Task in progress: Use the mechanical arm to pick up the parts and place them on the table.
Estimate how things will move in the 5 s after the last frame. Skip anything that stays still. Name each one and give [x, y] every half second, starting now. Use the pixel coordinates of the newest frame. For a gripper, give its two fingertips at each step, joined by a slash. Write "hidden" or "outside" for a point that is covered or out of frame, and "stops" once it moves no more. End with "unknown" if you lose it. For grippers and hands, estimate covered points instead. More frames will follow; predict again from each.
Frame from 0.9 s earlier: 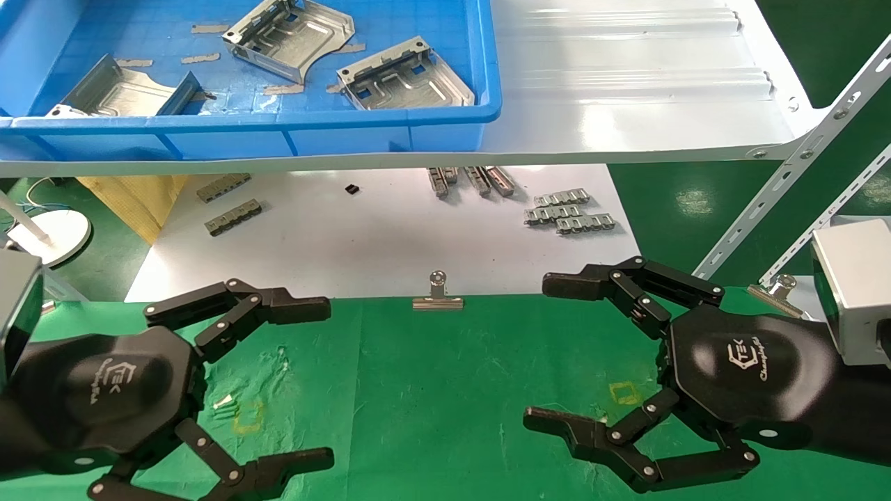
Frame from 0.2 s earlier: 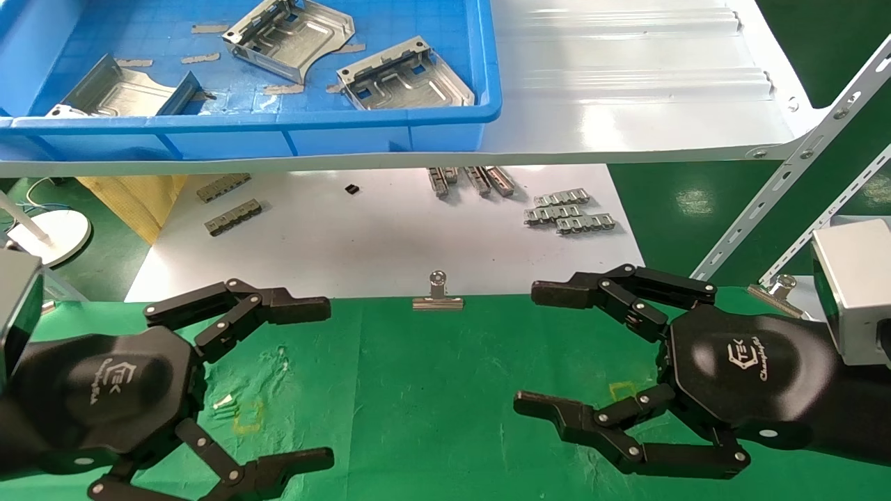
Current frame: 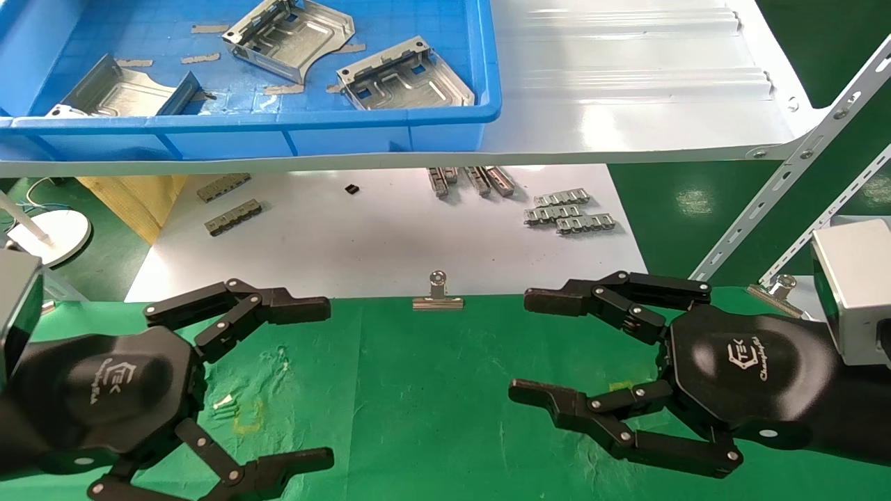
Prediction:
stamped sheet-metal bracket: [290, 36] [290, 36] [290, 36] [290, 36] [290, 36] [290, 36] [292, 36] [287, 14] [298, 32] [303, 154] [265, 343]
robot's left gripper: [326, 437]/[323, 317] [326, 437]/[323, 317] [326, 425]/[322, 307] [321, 137]/[287, 61] [296, 5]/outside [289, 16]/outside [276, 9]/outside outside outside [287, 148]/[285, 137] [273, 323]/[273, 313]
robot's right gripper: [519, 388]/[528, 295] [511, 356]/[516, 318] [511, 341]/[512, 332] [511, 340]/[512, 333] [511, 340]/[512, 333] [511, 341]/[512, 332] [511, 357]/[516, 318] [520, 389]/[529, 294] [531, 411]/[541, 281] stops

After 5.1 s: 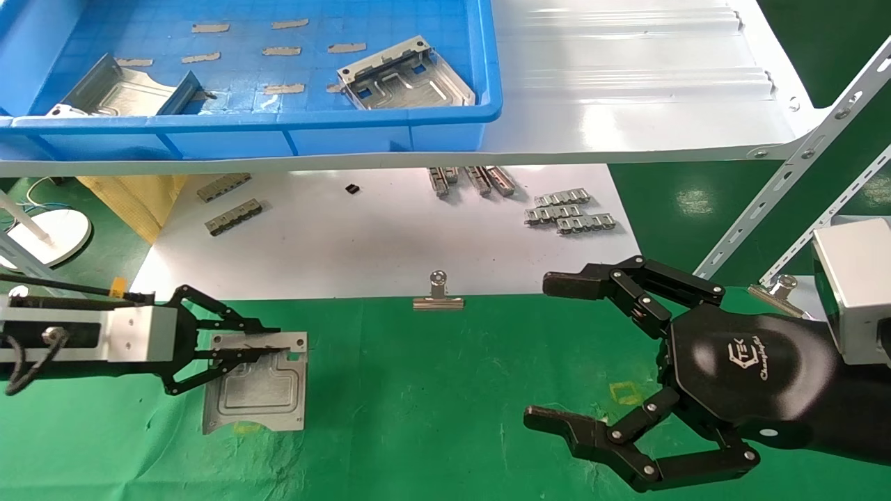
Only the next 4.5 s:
robot's left gripper: [270, 333]/[271, 324] [267, 358]/[268, 348] [272, 358]/[271, 335] [274, 364]/[267, 320] [284, 351]/[272, 291] [298, 338]/[282, 271] [311, 350]/[297, 270] [324, 417]/[319, 306] [327, 456]/[327, 328] [326, 445]/[325, 322]

